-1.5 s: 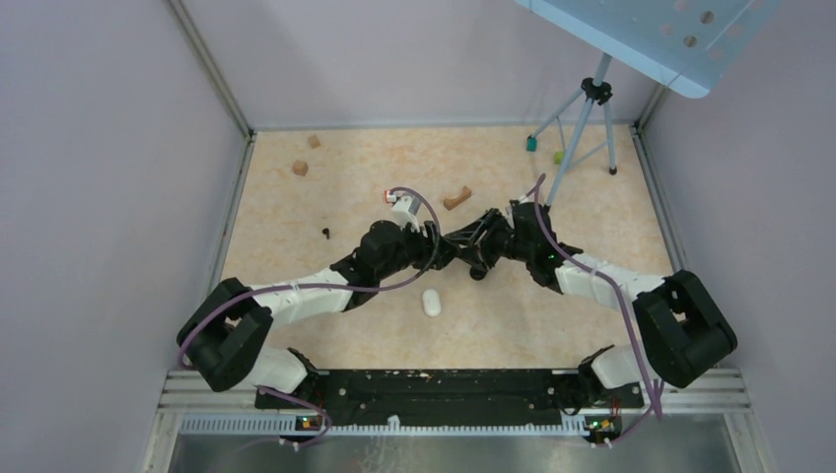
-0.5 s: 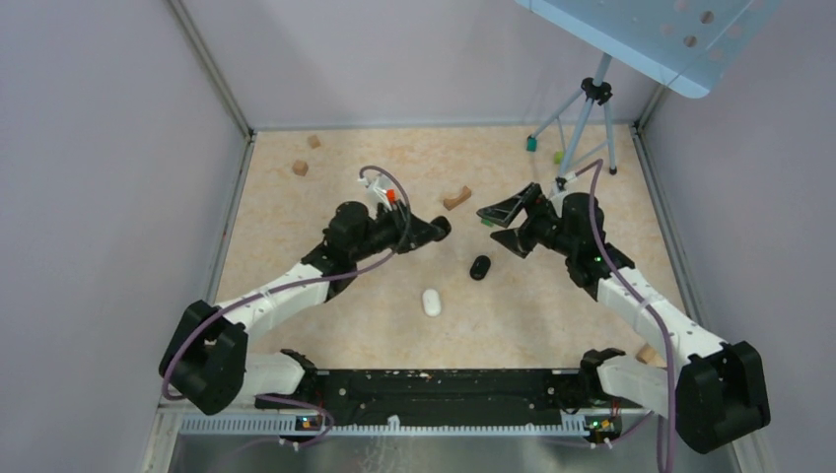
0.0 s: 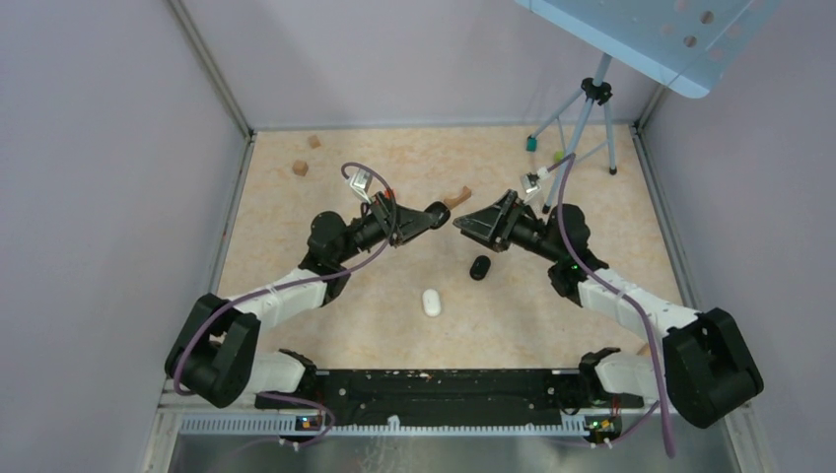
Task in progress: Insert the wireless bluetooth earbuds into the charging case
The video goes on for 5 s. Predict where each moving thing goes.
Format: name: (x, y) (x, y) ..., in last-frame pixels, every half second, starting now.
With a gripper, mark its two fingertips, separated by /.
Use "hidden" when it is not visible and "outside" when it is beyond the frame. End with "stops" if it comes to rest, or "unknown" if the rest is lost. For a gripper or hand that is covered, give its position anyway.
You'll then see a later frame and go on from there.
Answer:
black charging case with gold rim: (436, 214) (436, 214) (435, 214) (436, 220) (436, 231) (436, 235) (435, 233) (433, 233) (432, 234) (428, 247) (413, 264)
robot's left gripper: (437, 218)/(437, 216) (435, 215)/(435, 213) (437, 218)/(437, 216) (430, 221)/(432, 216) (432, 231)/(436, 227) (434, 239)/(435, 237) (434, 235)/(435, 234) (431, 231)/(432, 231) (427, 233)/(428, 232) (423, 236)/(425, 234) (409, 264)/(412, 261)
robot's right gripper: (455, 221)/(461, 228) (444, 213)/(446, 217) (439, 209)/(439, 211) (439, 214)/(440, 215) (439, 230)/(440, 231) (438, 231)/(439, 232) (438, 229)/(441, 232) (440, 227)/(440, 231) (444, 236)/(443, 239) (453, 230)/(457, 229) (466, 250)/(481, 239)

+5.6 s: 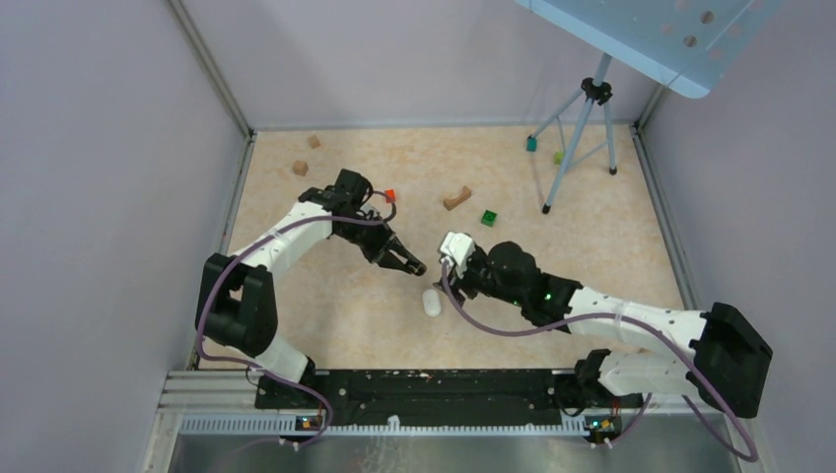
black charging case with gold rim: (417, 268) (418, 267) (418, 265) (428, 260) (439, 255) (447, 250) (444, 247) (444, 246) stops
robot's left gripper: (414, 267)/(417, 264) (416, 267)/(419, 263) (418, 267)/(421, 263) (418, 266)/(421, 262) (400, 271)/(419, 238) (384, 233)/(408, 215) (416, 236)/(423, 229) (436, 246)/(437, 239) (446, 243)/(447, 241) (445, 241)/(445, 240) (445, 234)/(445, 233)
robot's right gripper: (434, 281)/(446, 257) (423, 281)/(435, 259) (419, 272)/(428, 255) (419, 268)/(423, 261) (427, 271)/(431, 264) (447, 255)/(451, 252) (442, 251)/(442, 251) (443, 250)/(442, 250) (443, 251)/(441, 251) (444, 248)/(446, 249) (448, 242)/(449, 243)

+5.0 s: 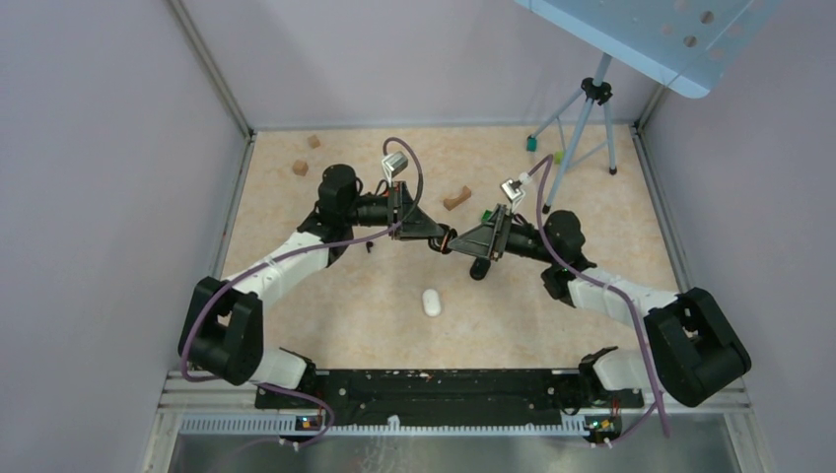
robot's left gripper: (444, 233)/(444, 232) (441, 233)/(441, 232) (439, 232)/(439, 231) (439, 231)/(439, 230) (438, 231)/(438, 230) (437, 234)/(438, 233) (410, 215)/(421, 210) (402, 215)/(424, 220) (429, 241)/(451, 243) (436, 249)/(451, 249) (440, 248)/(448, 247)
robot's right gripper: (448, 242)/(450, 244) (455, 246)/(457, 247) (459, 240)/(458, 239) (445, 242)/(443, 243) (441, 238)/(440, 238) (438, 241)/(438, 241) (436, 239)/(436, 239) (449, 241)/(449, 241) (456, 249)/(456, 249) (456, 249)/(456, 249) (452, 246)/(467, 252)

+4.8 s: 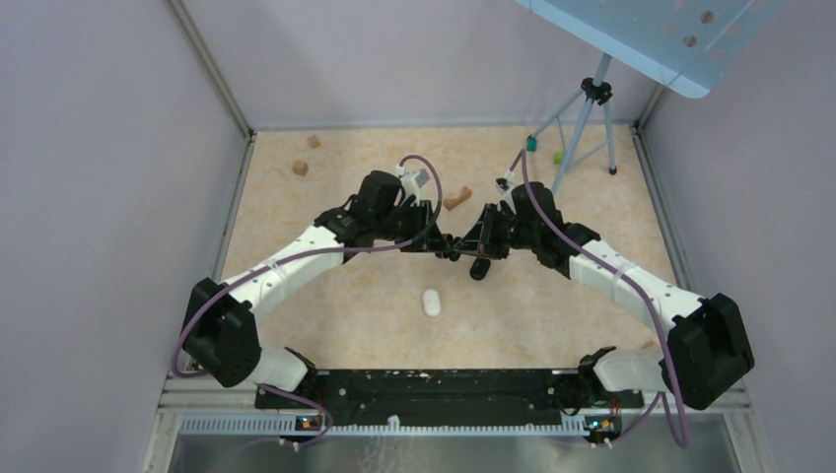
black charging case with gold rim: (447, 247) (446, 239) (446, 232) stops
robot's left gripper: (441, 248)/(449, 248) (439, 244)/(447, 243) (440, 236)/(443, 234) stops
robot's right gripper: (455, 249)/(457, 250) (459, 229)/(477, 237) (468, 234)/(474, 239) (461, 226)/(460, 227) (454, 229)/(452, 230) (451, 226)/(449, 226) (449, 227)/(448, 227) (445, 226)/(446, 228) (440, 223)/(448, 225) (443, 228)/(454, 231) (450, 227)/(460, 229)

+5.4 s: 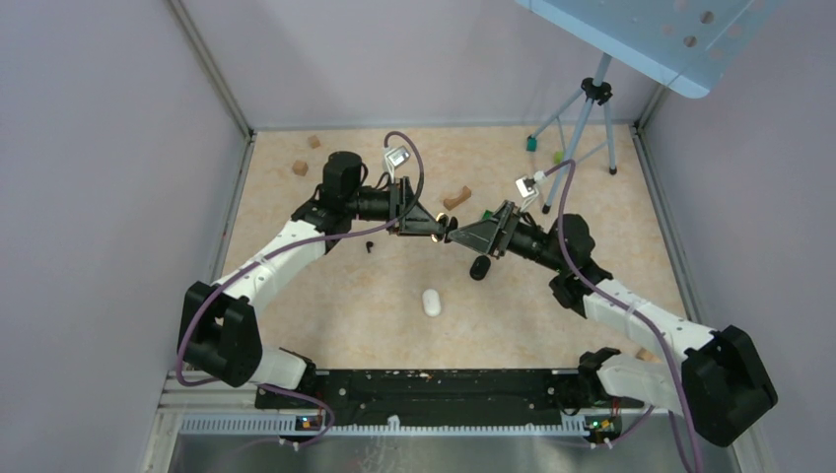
black charging case with gold rim: (444, 227) (445, 227) (445, 228) (445, 229) (455, 241) (465, 249) stops
black earbud: (370, 246) (370, 246) (370, 246) (370, 246) (370, 246) (370, 246) (370, 246) (370, 246) (370, 246) (381, 221) (396, 205)
robot's left gripper: (440, 231)/(443, 229) (441, 231)/(444, 229) (441, 231)/(444, 229) (440, 231)/(444, 228) (392, 209)/(407, 203) (348, 258)/(367, 253) (360, 254)/(368, 252) (365, 248)/(371, 247) (371, 246)/(371, 246) (379, 227)/(379, 227) (400, 204)/(400, 204)
robot's right gripper: (449, 233)/(454, 234) (446, 231)/(447, 231) (447, 228)/(447, 229) (447, 230)/(447, 230) (463, 239)/(464, 239) (466, 249)/(468, 250) (466, 249)/(468, 250) (466, 249)/(468, 250) (466, 249)/(468, 250) (470, 246)/(472, 247) (463, 249)/(464, 250)

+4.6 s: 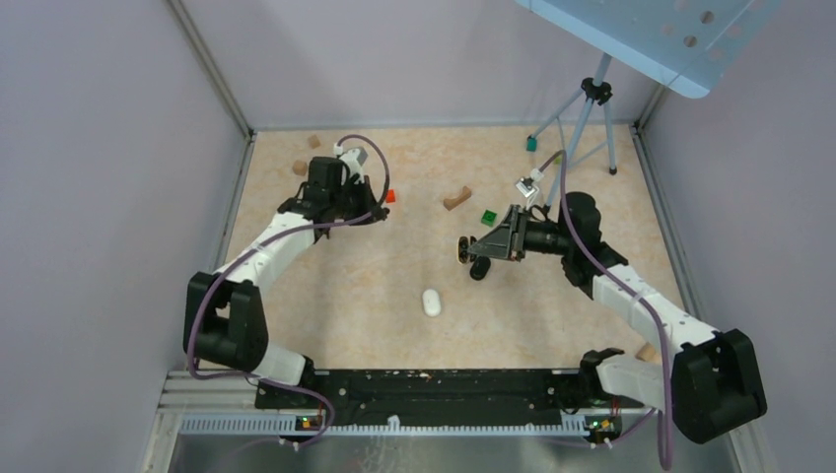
black charging case with gold rim: (466, 250) (459, 244) (455, 242) (455, 245) (453, 247) (456, 250) (467, 258) (482, 263) stops
black earbud: (385, 212) (399, 203) (414, 202) (429, 212) (442, 229) (439, 225) (454, 244) (435, 254) (411, 267) (410, 279) (410, 280)
robot's left gripper: (385, 216)/(385, 216) (404, 205)/(404, 205) (412, 202)/(412, 202) (434, 210)/(434, 210) (442, 233)/(442, 233) (439, 230)/(439, 230) (453, 254)/(453, 254) (431, 237)/(431, 237) (408, 273)/(408, 273) (396, 276)/(420, 276) (392, 272)/(414, 270)
robot's right gripper: (469, 248)/(470, 249) (462, 246)/(462, 247) (459, 239)/(458, 240) (457, 245)/(458, 247) (455, 244)/(456, 246) (457, 246)/(458, 248) (455, 256)/(456, 258) (488, 264)/(491, 266) stops

